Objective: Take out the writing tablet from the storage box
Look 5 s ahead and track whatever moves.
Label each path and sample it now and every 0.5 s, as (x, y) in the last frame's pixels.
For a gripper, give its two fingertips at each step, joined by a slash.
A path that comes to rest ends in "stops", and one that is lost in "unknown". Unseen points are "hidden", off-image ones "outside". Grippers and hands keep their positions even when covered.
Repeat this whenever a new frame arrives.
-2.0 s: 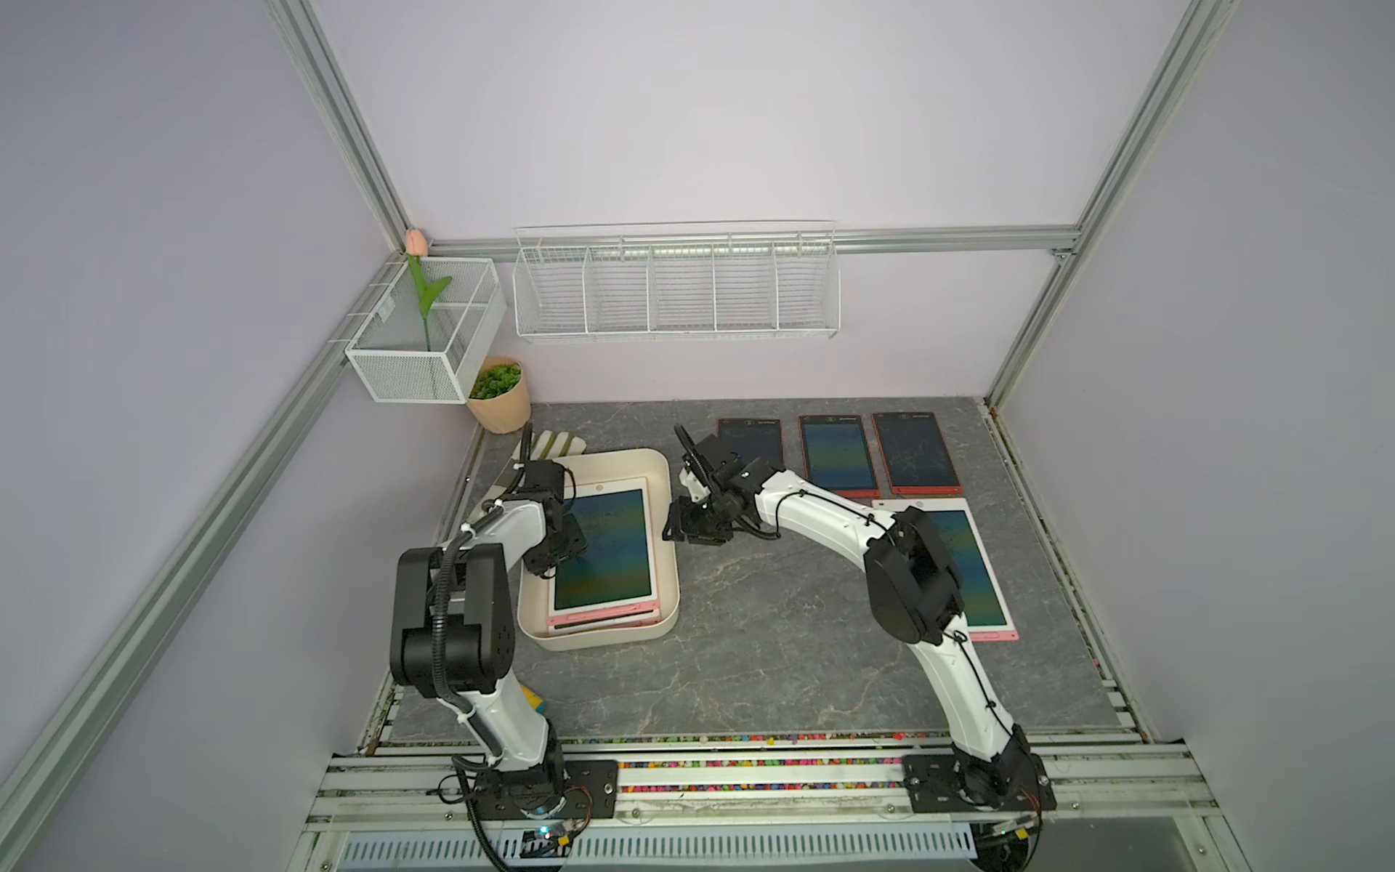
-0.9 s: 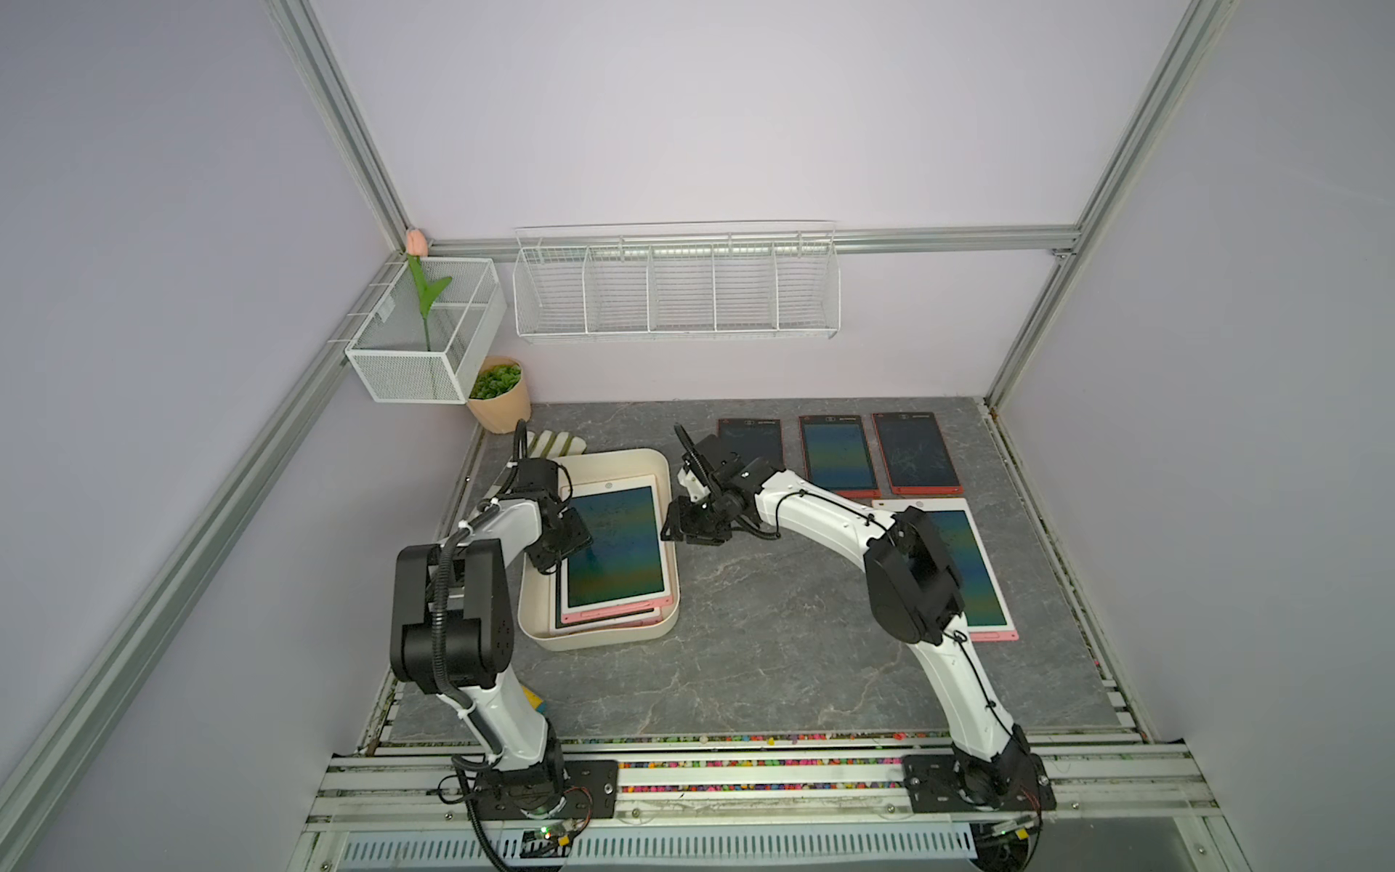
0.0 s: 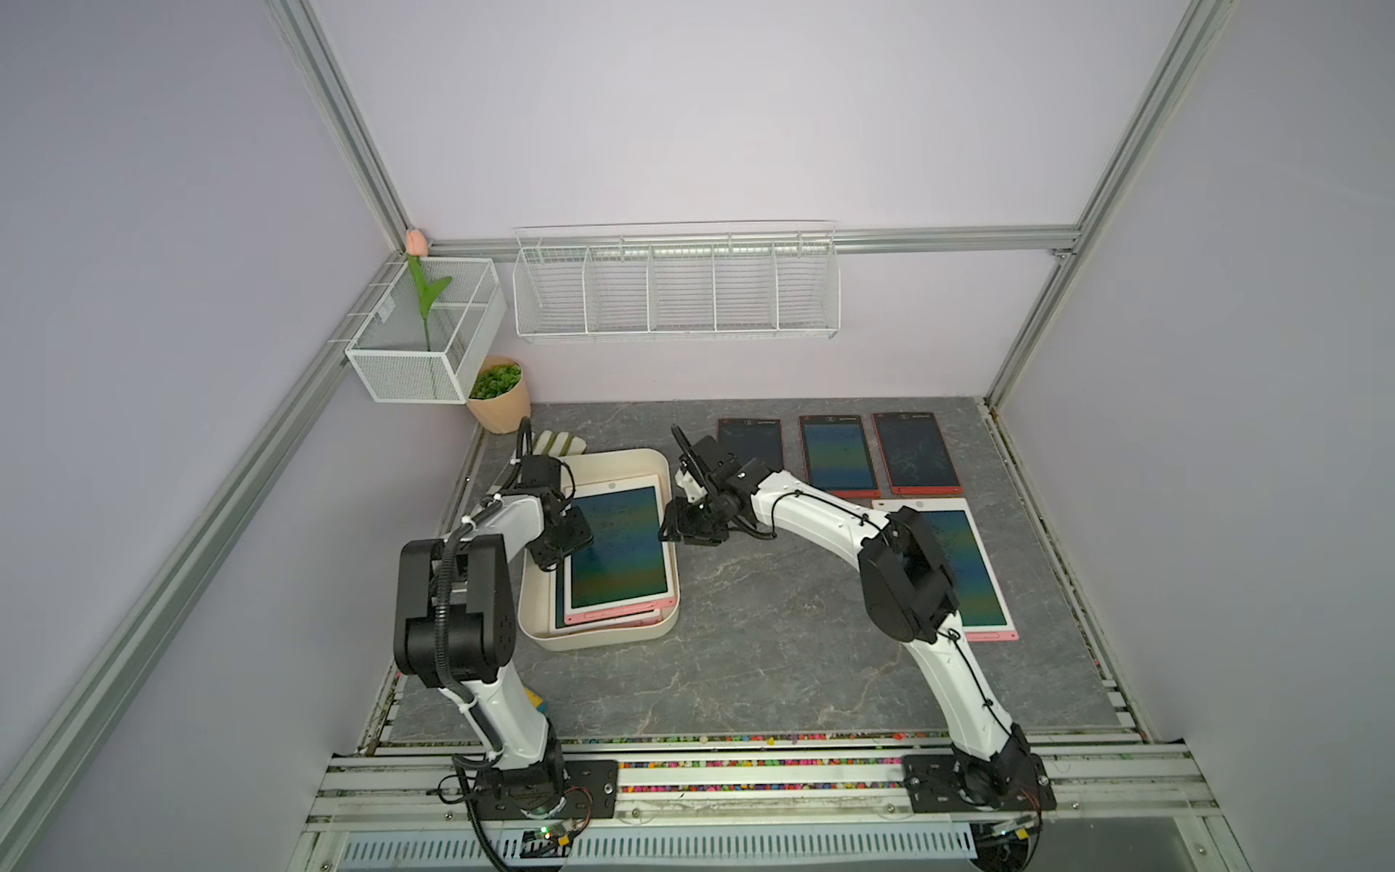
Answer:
pink and white writing tablet: (615, 547) (632, 552) (638, 552) (640, 548) (641, 543) (641, 538) (642, 531) (636, 528) (633, 527) (628, 523) (648, 515)
robot's left gripper: (567, 554)/(589, 542) (584, 555)/(606, 542) (589, 555)/(608, 541) (592, 552)/(607, 540) (590, 543)/(604, 532) (593, 534)/(604, 525) (605, 532)/(615, 522) (612, 533)/(617, 528) (613, 528)/(614, 526) (607, 521)/(608, 519) (618, 508)/(621, 505)
robot's right gripper: (660, 537)/(684, 540) (662, 543)/(686, 546) (669, 544)/(692, 548) (670, 543)/(692, 549) (668, 540)/(689, 548) (670, 535)/(691, 546) (667, 527)/(687, 540) (666, 528)/(685, 540) (676, 514)/(695, 526) (714, 508)/(732, 519) (761, 504)/(778, 516)

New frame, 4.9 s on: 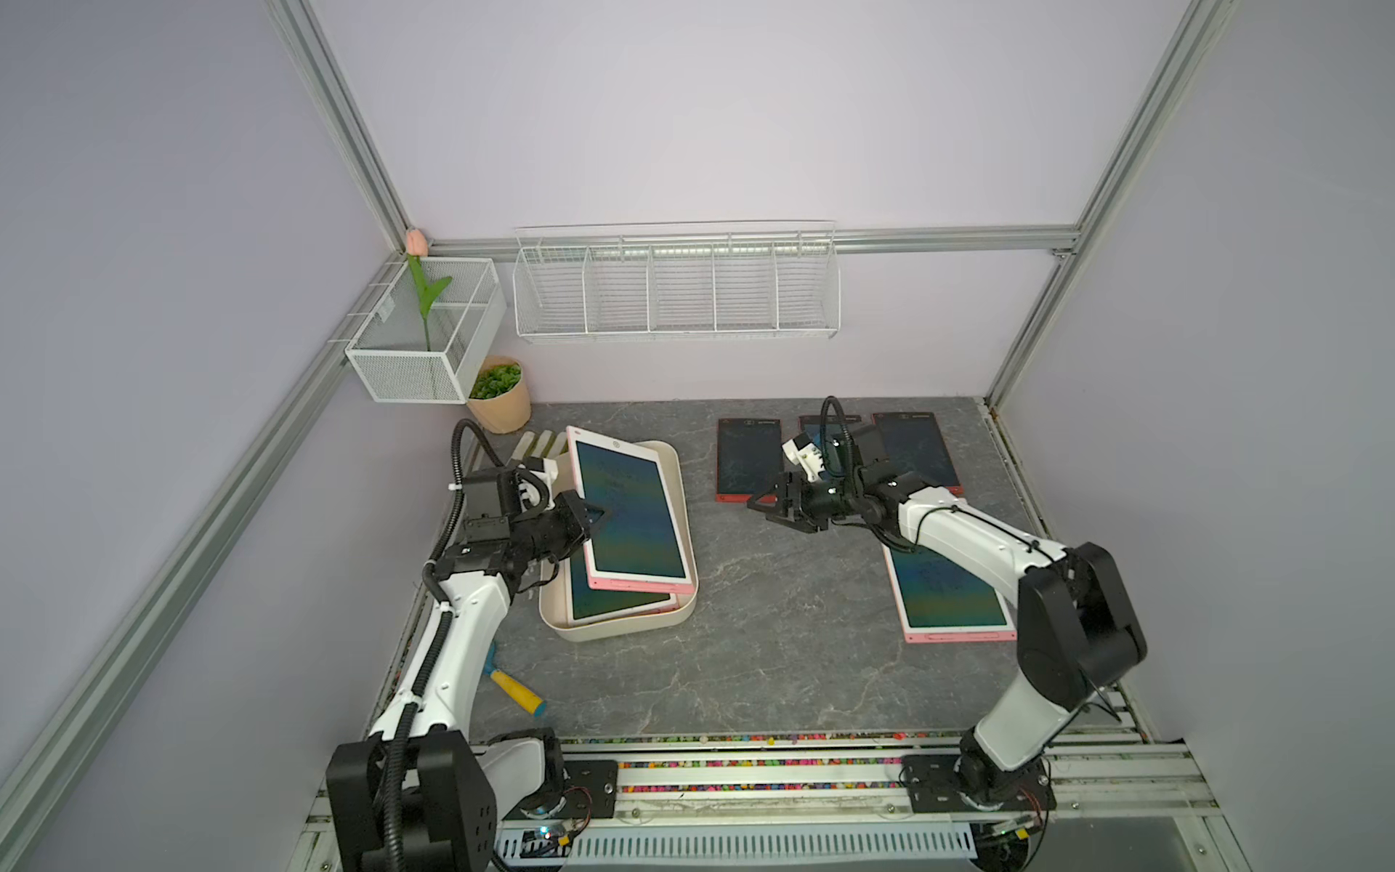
pink and white writing tablet: (630, 512) (719, 525) (760, 531) (788, 535) (812, 541) (829, 543) (840, 541) (847, 536) (853, 534) (851, 555) (845, 561)
robot's left gripper: (609, 512)/(611, 509) (699, 518)/(702, 517) (740, 521)/(743, 519) (764, 524)/(766, 522) (789, 535)/(792, 533) (801, 547)/(806, 543) (808, 551)/(815, 545) (819, 548)/(826, 541) (796, 534)/(804, 526) (753, 519)/(766, 515) (725, 532)/(740, 528)
robot's right gripper: (748, 504)/(766, 516) (806, 529)/(820, 543) (836, 552)/(849, 572) (835, 551)/(847, 572) (840, 547)/(851, 568) (861, 552)/(867, 565) (870, 556)/(872, 564) (878, 551)/(878, 553) (884, 544)/(884, 546) (882, 559)/(883, 561) (864, 565)/(865, 567)

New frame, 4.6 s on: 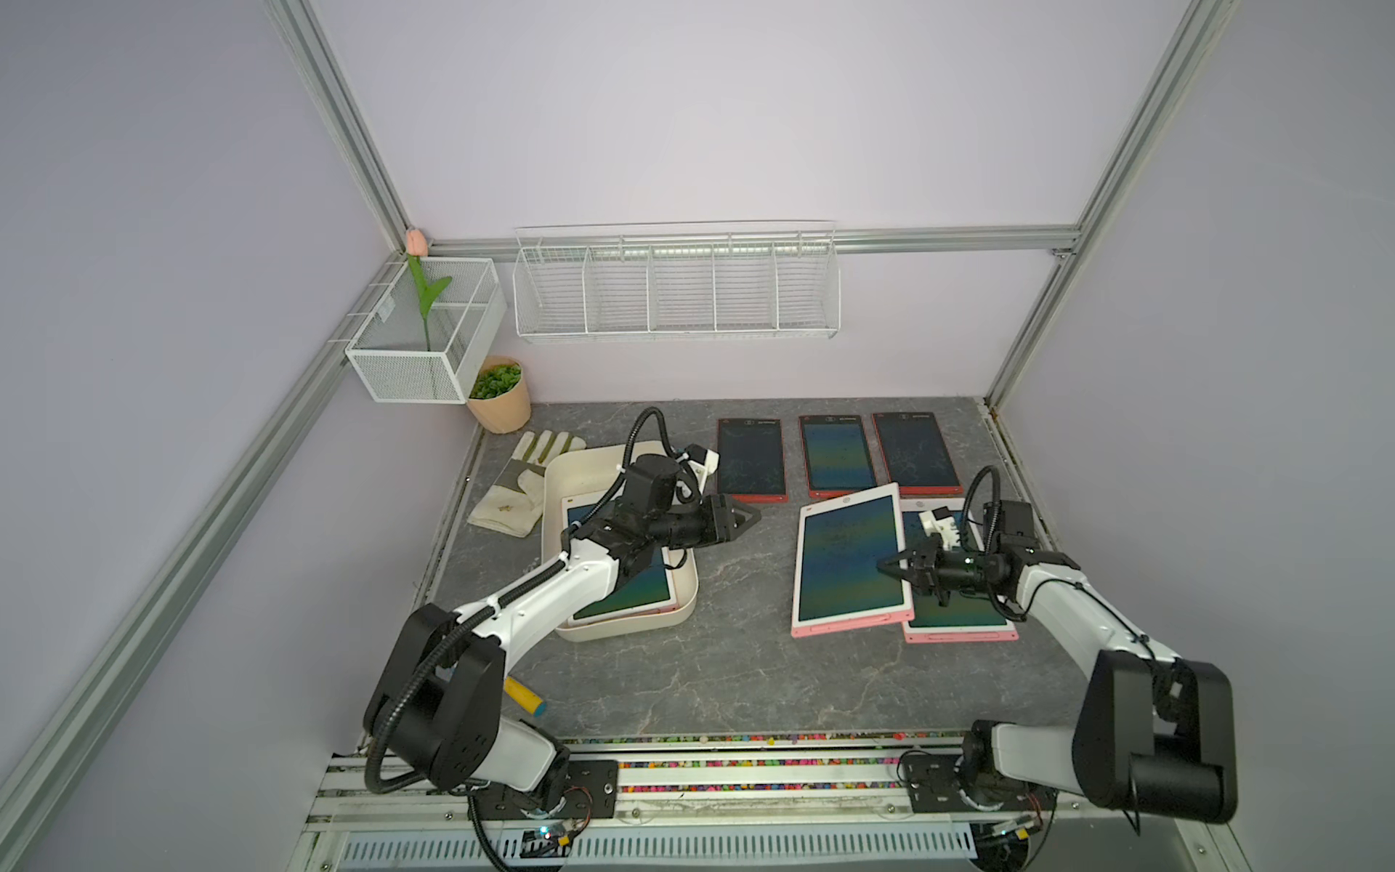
pink and white writing tablet: (850, 560) (844, 561) (837, 562) (835, 564) (835, 567) (831, 571) stops
robot's left gripper: (745, 520)/(759, 516) (723, 532)/(738, 528) (724, 532)/(739, 528) (724, 533)/(738, 529) (722, 538)/(737, 535) (721, 544)/(735, 540) (717, 571)/(731, 566) (708, 568)/(723, 565) (602, 562)/(628, 549) (568, 550)/(597, 537) (560, 560)/(590, 548)
robot's right gripper: (877, 565)/(877, 567) (863, 566)/(864, 568) (862, 570)/(865, 575) (859, 578)/(866, 587) (860, 581)/(868, 591) (859, 578)/(875, 596) (862, 571)/(880, 589) (862, 564)/(885, 577) (820, 534)/(848, 538) (721, 533)/(749, 532) (705, 524)/(732, 525)

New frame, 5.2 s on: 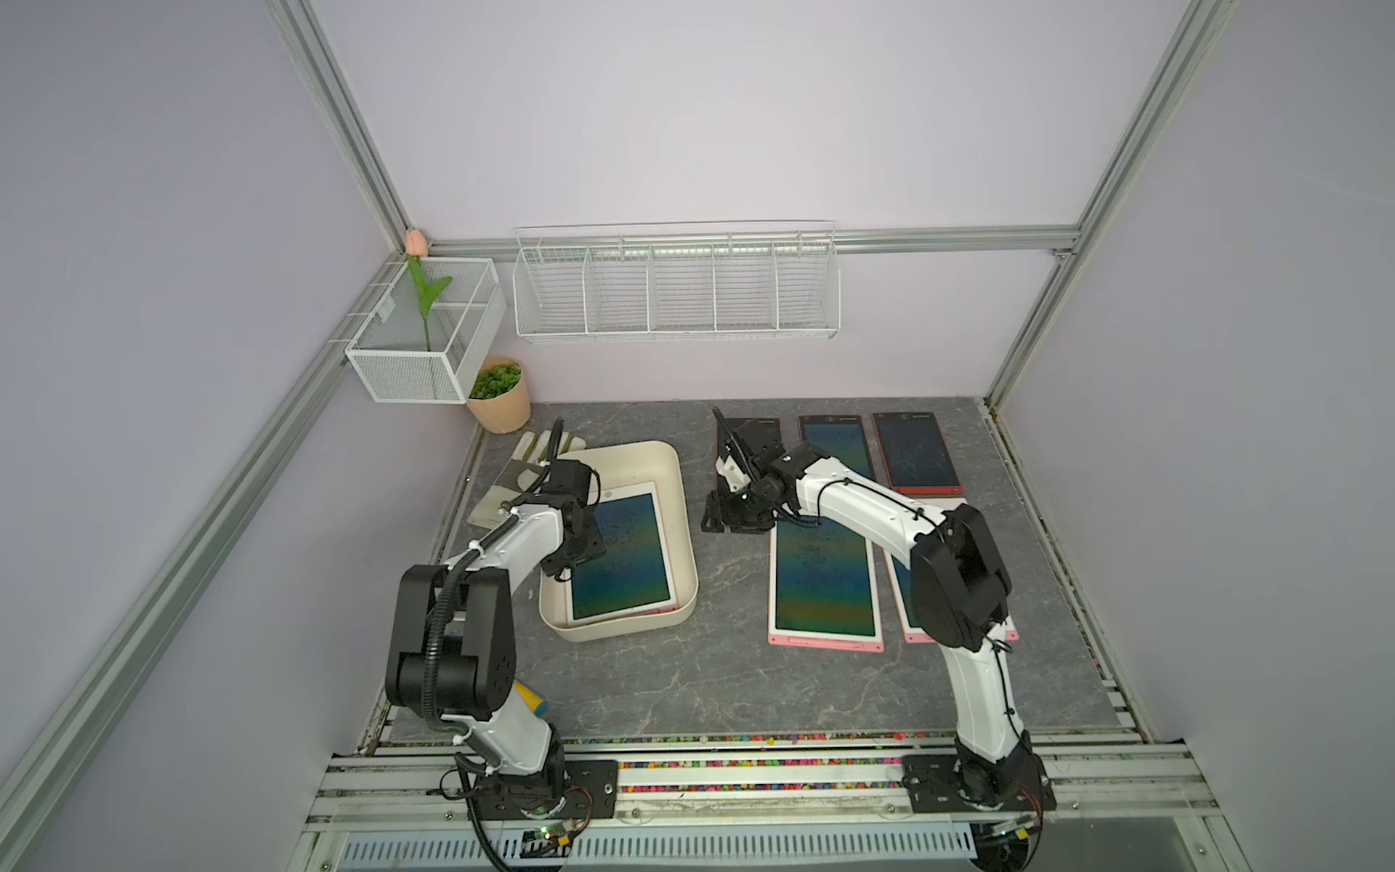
pink and white writing tablet: (619, 554) (617, 554) (617, 553) (635, 548) (632, 549) (630, 549) (630, 549) (637, 547) (647, 545) stops
robot's left gripper: (561, 562)/(591, 551) (563, 563)/(595, 550) (560, 565)/(593, 550) (584, 556)/(613, 540) (576, 562)/(607, 546) (573, 562)/(605, 546) (578, 565)/(610, 548) (588, 560)/(618, 543) (596, 560)/(623, 543) (594, 559)/(617, 543) (594, 548)/(613, 535)
robot's right gripper: (704, 527)/(731, 528) (696, 528)/(723, 530) (699, 529)/(725, 531) (703, 525)/(729, 527) (695, 537)/(720, 537) (686, 538)/(711, 540) (676, 538)/(700, 539) stops

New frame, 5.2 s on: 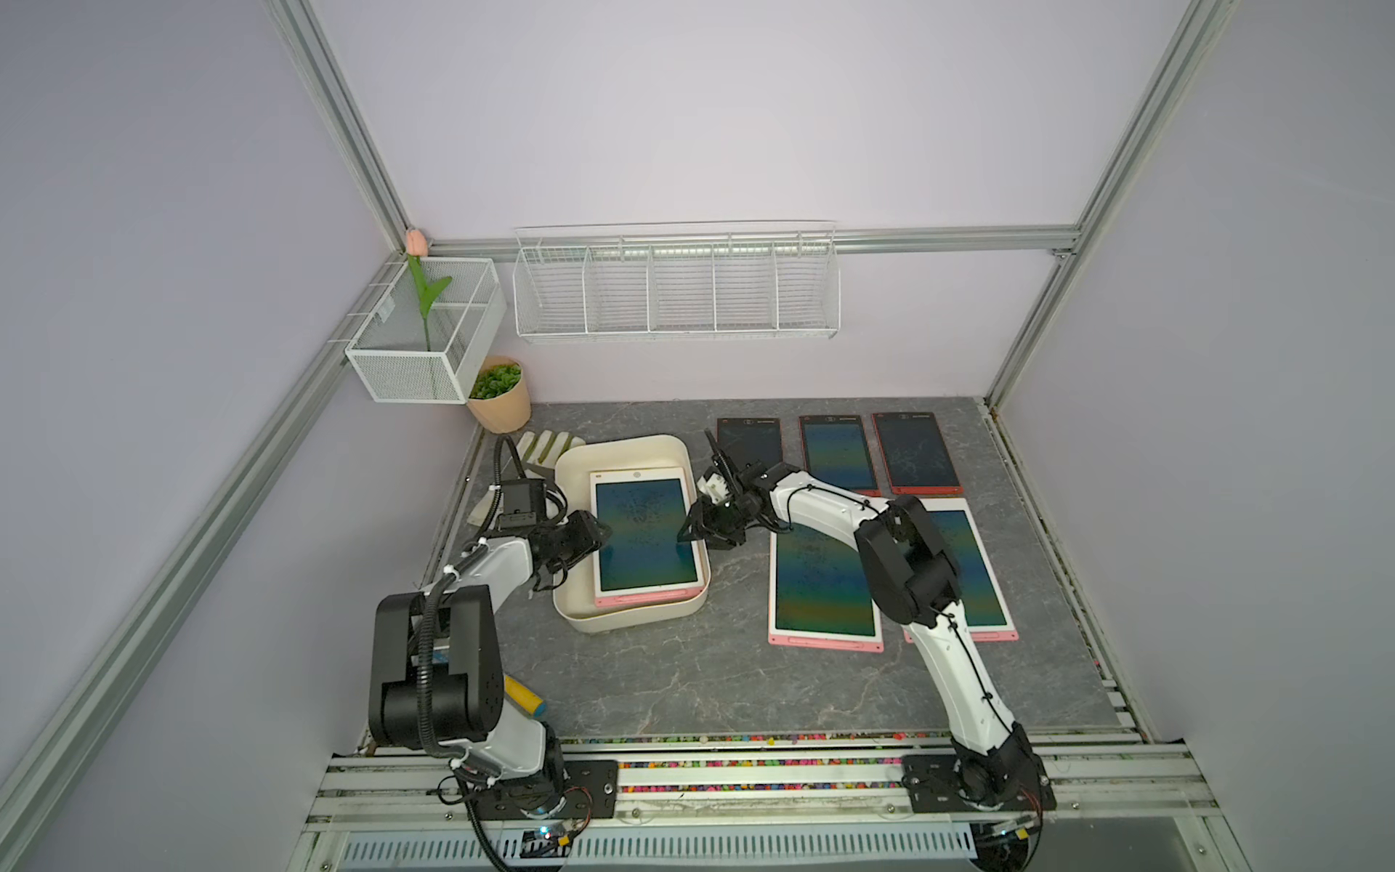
pink and white writing tablet: (645, 536) (647, 525) (641, 517) (641, 518) (639, 519) (626, 519) (608, 514) (604, 505) (590, 495) (579, 495) (578, 496)
cream storage box: (628, 532) (630, 525) (626, 521) (622, 529) (617, 534) (610, 536) (608, 536) (608, 536) (603, 536) (580, 537) (565, 541)
robot's left gripper: (594, 544)/(612, 531) (598, 529)/(612, 518) (614, 521)/(624, 512) (622, 531)/(628, 524) (621, 529)/(623, 528) (609, 529)/(611, 527) (593, 525)/(595, 523) (591, 520)/(593, 519) (575, 507)/(576, 505) (565, 509)/(567, 508) (564, 514)/(566, 512)
robot's right gripper: (677, 539)/(694, 546) (679, 537)/(696, 545) (675, 536)/(691, 544) (673, 538)/(689, 547) (670, 536)/(688, 546) (663, 512)/(679, 523) (664, 519)/(679, 528) (675, 520)/(691, 528) (665, 544)/(683, 553) (632, 545)/(648, 553) (623, 544)/(641, 553)

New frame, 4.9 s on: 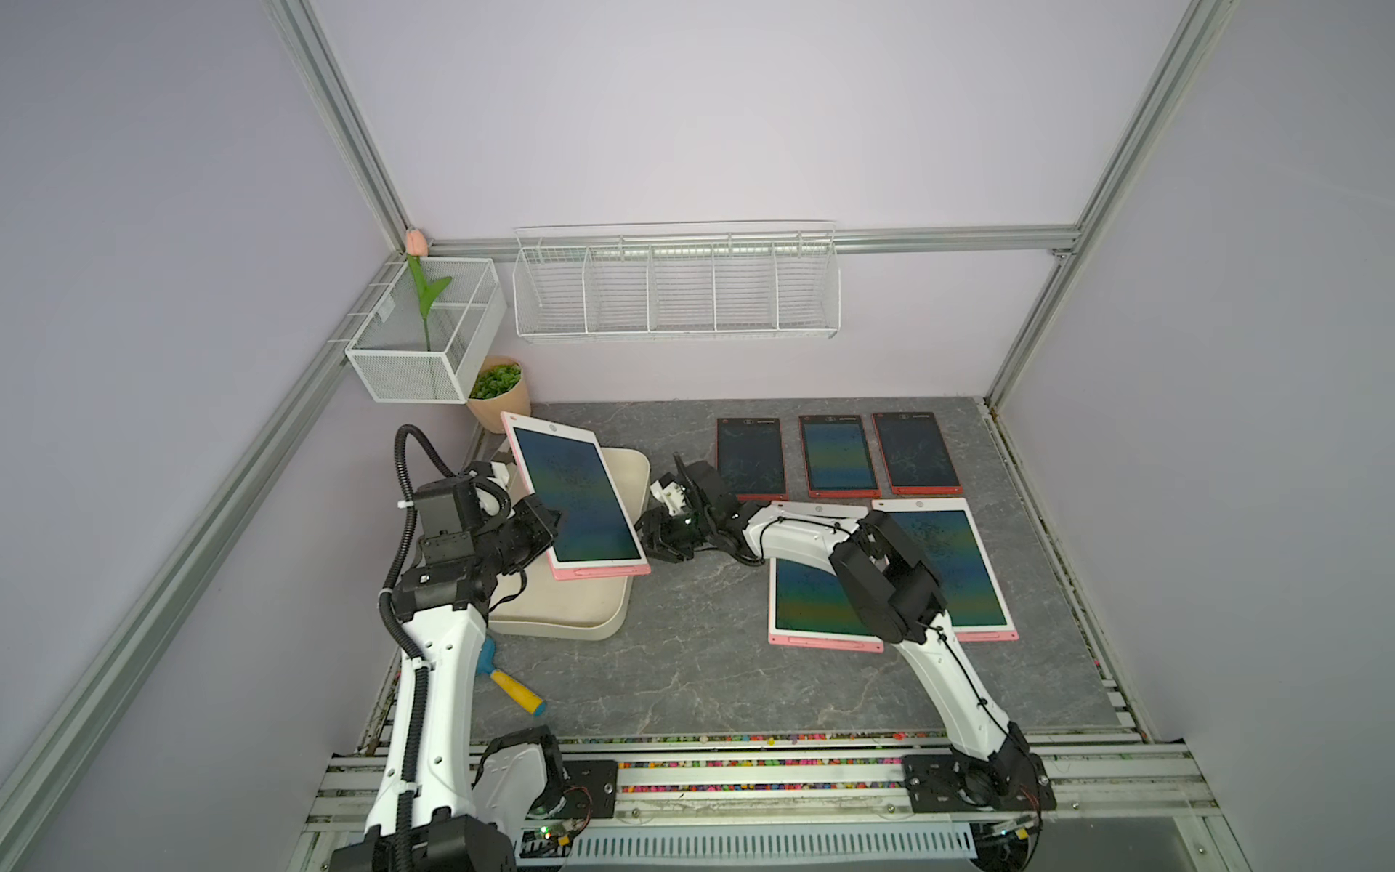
pink and white writing tablet: (575, 497) (591, 493) (644, 506) (695, 533) (713, 543) (721, 541) (729, 540) (735, 538) (745, 534) (757, 533) (746, 553)
robot's left gripper: (563, 513)/(565, 511) (573, 508)/(574, 507) (621, 526)/(622, 525) (669, 550)/(670, 549) (690, 559)/(690, 558) (697, 556)/(698, 555) (703, 556)/(703, 555) (708, 565)/(712, 559) (713, 566)/(720, 558) (677, 554)/(690, 544) (649, 557)/(667, 547)
robot's right gripper: (621, 542)/(638, 551) (658, 517)/(677, 526) (722, 535)/(739, 545) (767, 572)/(779, 582) (778, 583)/(787, 592) (776, 586)/(786, 595) (770, 579)/(776, 585) (771, 573)/(775, 577) (777, 572)/(778, 573) (788, 565)/(789, 566) (776, 577)/(777, 579)

